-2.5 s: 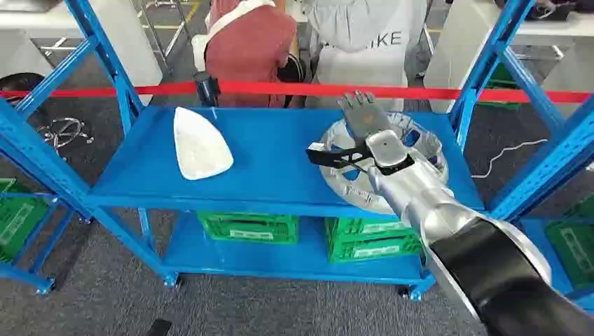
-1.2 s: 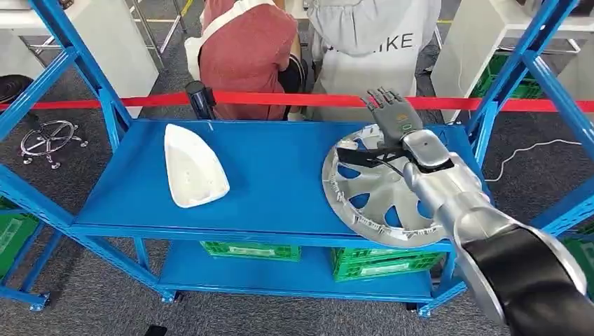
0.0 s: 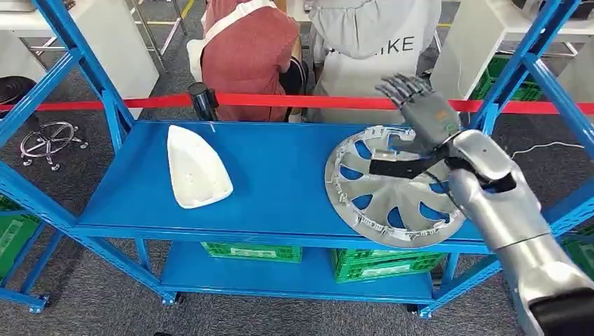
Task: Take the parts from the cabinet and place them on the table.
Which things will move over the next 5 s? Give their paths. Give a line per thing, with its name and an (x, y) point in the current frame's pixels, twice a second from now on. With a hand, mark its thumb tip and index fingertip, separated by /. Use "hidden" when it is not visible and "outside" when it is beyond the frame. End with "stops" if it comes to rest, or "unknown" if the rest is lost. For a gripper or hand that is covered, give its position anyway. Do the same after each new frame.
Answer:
right robot hand: (390, 143)/(376, 87) (424, 183)/(406, 127) (450, 223)/(427, 169) (439, 257)/(413, 203) (430, 254)/(408, 199) (432, 251)/(405, 202) (418, 266)/(390, 217) (405, 280)/(375, 232) (402, 281)/(377, 239) (399, 282)/(379, 247) (400, 281)/(373, 233)

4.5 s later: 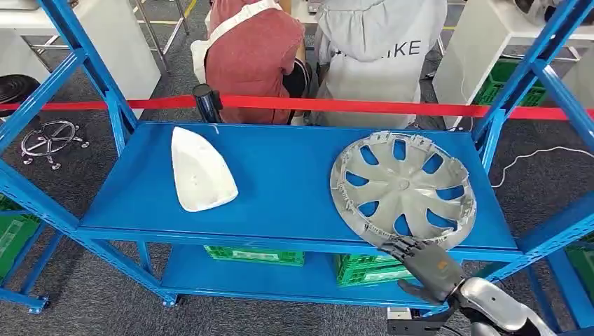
silver plastic hubcap: (403, 192) (403, 192) (403, 192) (403, 192) (403, 192) (401, 192) (403, 191) (400, 193) (398, 192) (382, 201) (364, 211)
right robot hand: (399, 282)/(379, 247) (400, 281)/(373, 233) (411, 273)/(389, 225) (412, 274)/(392, 226) (412, 275)/(393, 226) (408, 261)/(393, 231) (404, 256)/(392, 231) (402, 257)/(390, 232) (394, 254)/(384, 229) (378, 258)/(369, 234) (360, 265)/(351, 242)

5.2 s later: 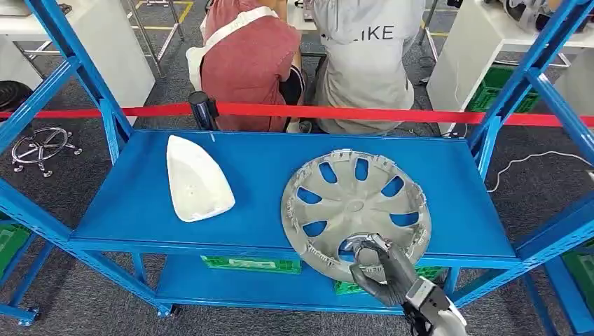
silver plastic hubcap: (356, 215) (357, 215) (357, 215) (357, 215) (357, 212) (356, 212) (356, 215) (344, 220) (329, 226) (330, 226) (334, 230)
right robot hand: (353, 267)/(344, 245) (366, 271)/(354, 239) (380, 275)/(363, 232) (394, 278)/(372, 226) (372, 293)/(355, 244) (362, 296)/(347, 254) (359, 290)/(346, 259) (344, 285)/(338, 261) (327, 285)/(327, 257) (334, 298)/(324, 242) (358, 303)/(342, 247)

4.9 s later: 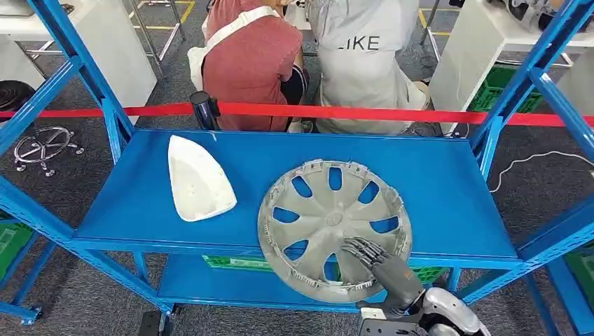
silver plastic hubcap: (334, 230) (335, 230) (336, 230) (336, 228) (324, 215) (305, 198) (291, 187) (297, 184) (330, 172) (371, 165) (411, 159)
right robot hand: (357, 304)/(342, 247) (359, 303)/(342, 248) (362, 299)/(350, 265) (363, 296)/(354, 275) (355, 288)/(349, 262) (342, 274)/(343, 246) (329, 262)/(338, 235) (334, 259)/(342, 233) (359, 247)/(374, 229) (403, 250)/(426, 234) (447, 253)/(478, 239)

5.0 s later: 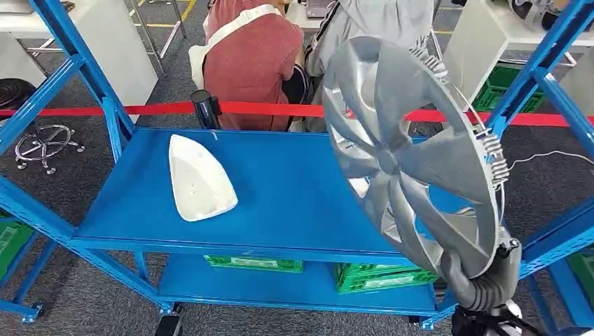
silver plastic hubcap: (411, 159) (417, 161) (412, 171) (400, 168) (394, 165) (388, 163) (387, 164) (387, 161) (385, 162) (381, 163) (379, 159)
right robot hand: (447, 253)/(478, 239) (453, 264)/(490, 248) (451, 273)/(488, 255) (441, 267)/(476, 248) (436, 264)/(470, 243) (432, 261)/(467, 240) (432, 261)/(467, 240) (430, 257)/(465, 237) (429, 257)/(464, 237) (428, 257)/(462, 237) (424, 250)/(458, 230)

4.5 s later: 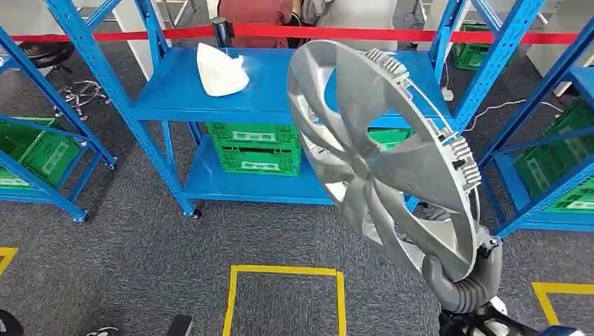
silver plastic hubcap: (381, 163) (379, 159) (376, 154) (368, 162) (363, 162) (355, 162) (355, 165) (358, 168) (356, 170) stops
right robot hand: (428, 257)/(462, 237) (424, 250)/(458, 230) (419, 242)/(453, 223) (413, 247)/(447, 228) (411, 247)/(445, 227) (408, 248)/(442, 227) (406, 247)/(440, 227) (409, 251)/(444, 230) (407, 252)/(442, 232) stops
human hand: outside outside (30, 194)/(47, 207) (44, 177)/(60, 191) (54, 158)/(69, 172) (69, 136)/(81, 150) (71, 122)/(83, 136) (83, 106)/(93, 121) (93, 91)/(103, 106) (118, 73)/(128, 88) (171, 57)/(177, 72)

